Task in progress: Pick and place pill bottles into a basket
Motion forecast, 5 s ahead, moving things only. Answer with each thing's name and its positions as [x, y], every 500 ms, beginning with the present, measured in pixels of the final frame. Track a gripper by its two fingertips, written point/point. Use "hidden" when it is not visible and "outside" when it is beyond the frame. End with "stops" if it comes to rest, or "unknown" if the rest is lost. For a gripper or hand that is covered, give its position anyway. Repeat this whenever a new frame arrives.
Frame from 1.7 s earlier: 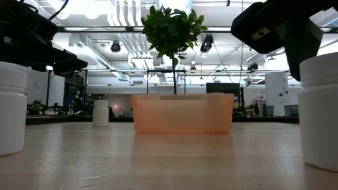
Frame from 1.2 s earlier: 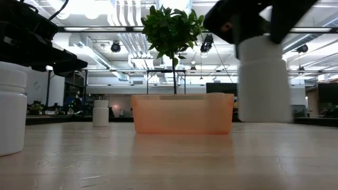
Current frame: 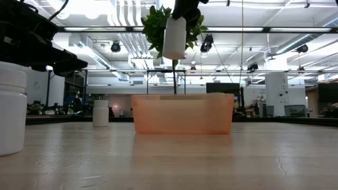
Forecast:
white pill bottle: [175, 38] [183, 67] [188, 89] [187, 98] [187, 104] [187, 110] stops
robot's right gripper: [176, 19]/[174, 28] [183, 51]/[181, 56] [185, 73]/[184, 77] [186, 85]/[185, 87] [183, 89]/[181, 91] [184, 90]/[182, 93] [178, 82]/[176, 85] [158, 60]/[159, 66] [154, 52]/[155, 59] [150, 44]/[153, 54] [150, 3]/[149, 18]

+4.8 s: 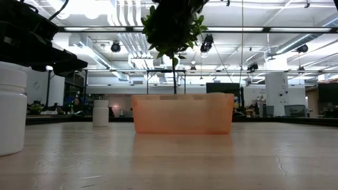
robot's left gripper: [85, 76]/[72, 71] [85, 76]/[72, 71] [85, 76]/[72, 71] [85, 76]/[72, 71] [85, 76]/[72, 71] [85, 76]/[72, 71] [85, 76]/[72, 71] [85, 76]/[72, 71] [85, 76]/[72, 71] [86, 75]/[72, 71] [81, 7]/outside
robot's right gripper: [149, 28]/[150, 40] outside/[166, 2] outside outside outside outside outside/[271, 6] [278, 27]/[266, 39] stops

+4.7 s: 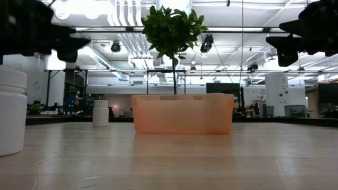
robot's left gripper: [89, 53]/[77, 47] outside outside outside outside outside outside outside outside outside outside

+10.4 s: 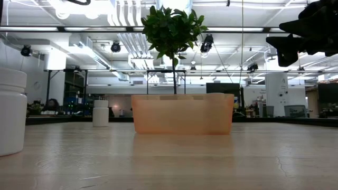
white pill bottle: hidden hidden [1, 45] [59, 45] [124, 47] [155, 55] [179, 64] [180, 77] [182, 90] [183, 102] [182, 110]
robot's left gripper: outside outside outside [51, 49]/[45, 38] [127, 48]/[128, 40] [158, 52]/[160, 43] [171, 64]/[175, 57] [178, 71]/[182, 65] [181, 83]/[186, 78] [179, 98]/[184, 95] [179, 100]/[185, 95]

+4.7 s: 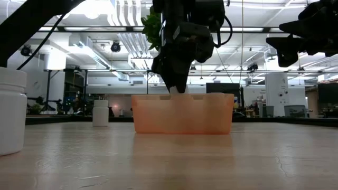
robot's left gripper: [179, 99]/[184, 96] [179, 99]/[186, 94] [187, 93]/[194, 86] [191, 69]/[198, 60] [178, 18]/[178, 3] [134, 5]/outside [95, 12]/outside [64, 16]/outside [25, 20]/outside [26, 21]/outside [50, 37]/outside

